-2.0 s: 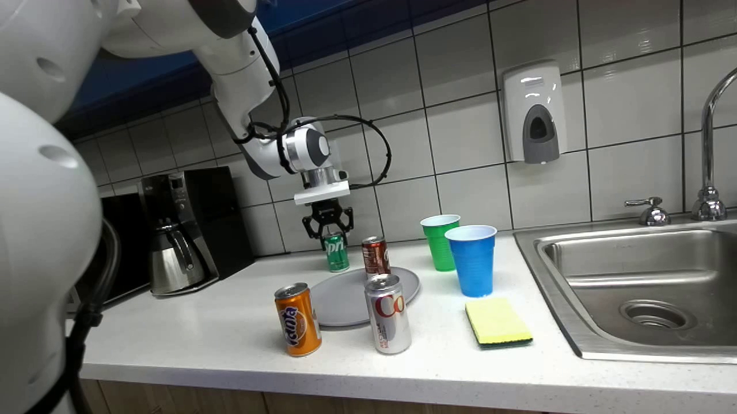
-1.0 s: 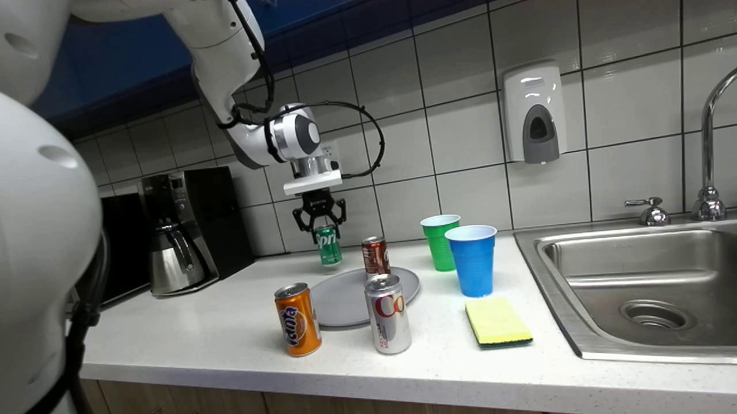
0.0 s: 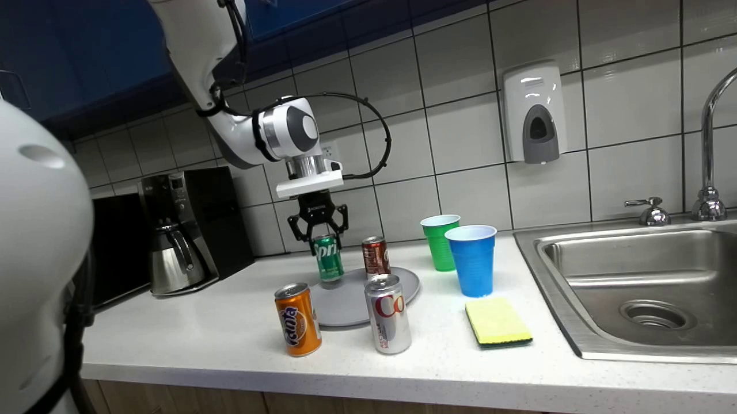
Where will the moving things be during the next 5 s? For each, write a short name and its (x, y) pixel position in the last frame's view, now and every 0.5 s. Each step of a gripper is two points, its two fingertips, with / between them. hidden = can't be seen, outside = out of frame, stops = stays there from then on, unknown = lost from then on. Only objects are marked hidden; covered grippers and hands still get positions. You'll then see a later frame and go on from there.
green Sprite can: (328, 259) (331, 263) (333, 268) stops
gripper: (339, 248)/(316, 254) (343, 253)/(319, 259) (344, 257)/(320, 263) (349, 247)/(312, 255) (342, 243)/(303, 250) (340, 247)/(298, 252) (339, 253)/(297, 259) (334, 260)/(293, 268) (329, 278)/(287, 286) (332, 292)/(290, 302) (328, 289)/(287, 300)

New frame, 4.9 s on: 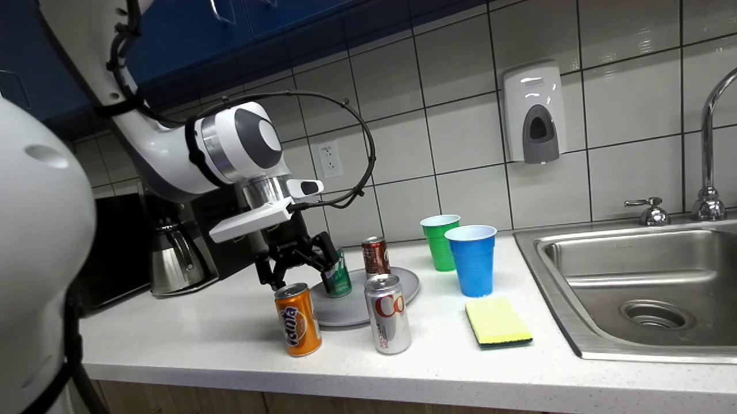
gripper: (329, 290)/(288, 301) (321, 285)/(279, 294) (315, 280)/(274, 285) (315, 284)/(273, 287) (316, 284)/(273, 287) (317, 288)/(274, 292) (317, 290)/(274, 294) (320, 293)/(276, 298) stops

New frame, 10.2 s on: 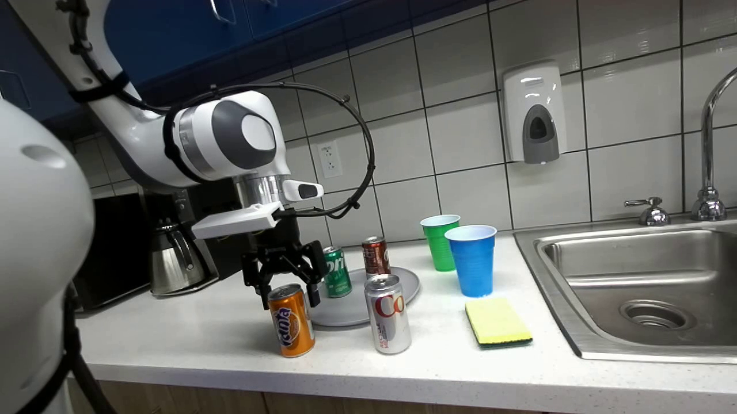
gripper: (314, 303)/(270, 307) (313, 303)/(270, 307) (311, 299)/(268, 303) (311, 288)/(267, 293) (299, 277)/(256, 281) (292, 261)/(248, 267) (287, 262)/(241, 269) (291, 261)/(246, 268) (293, 261)/(248, 268) (294, 263)/(249, 270) (299, 275)/(254, 281)

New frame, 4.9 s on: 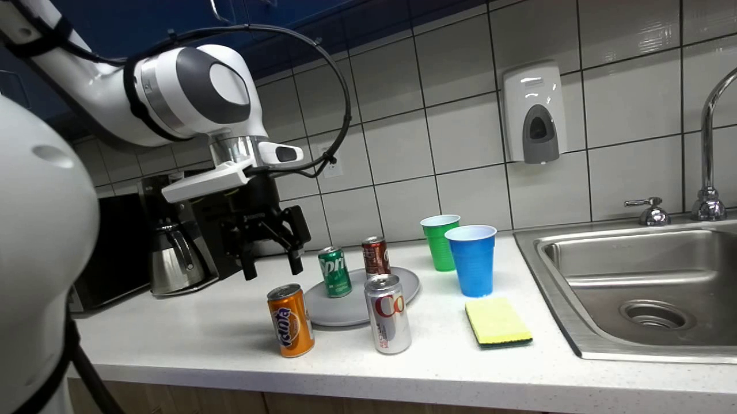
orange Fanta can: (291, 321) (291, 321) (291, 321) (291, 321) (292, 320) (292, 311) (291, 294) (301, 279) (309, 269) (317, 281) (324, 291)
gripper: (297, 271)/(253, 278) (300, 286)/(255, 291) (305, 297)/(261, 302) (311, 308)/(268, 313) (306, 317)/(277, 321) (305, 309)/(276, 313) (305, 291)/(276, 295) (316, 274)/(288, 279) (323, 265)/(296, 270) (330, 278)/(304, 282) (336, 283)/(308, 287)

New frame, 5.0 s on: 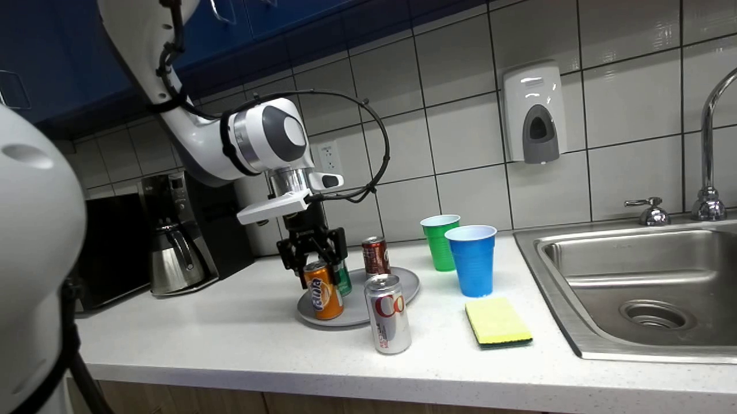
gripper: (336, 283)/(308, 287) (339, 270)/(302, 276) (330, 253)/(292, 260) (325, 247)/(285, 256) (341, 246)/(300, 254) (360, 242)/(318, 249) (379, 247)/(336, 251) (386, 260)/(342, 262) (386, 281)/(342, 281) (395, 296)/(351, 295) (406, 311)/(362, 307)

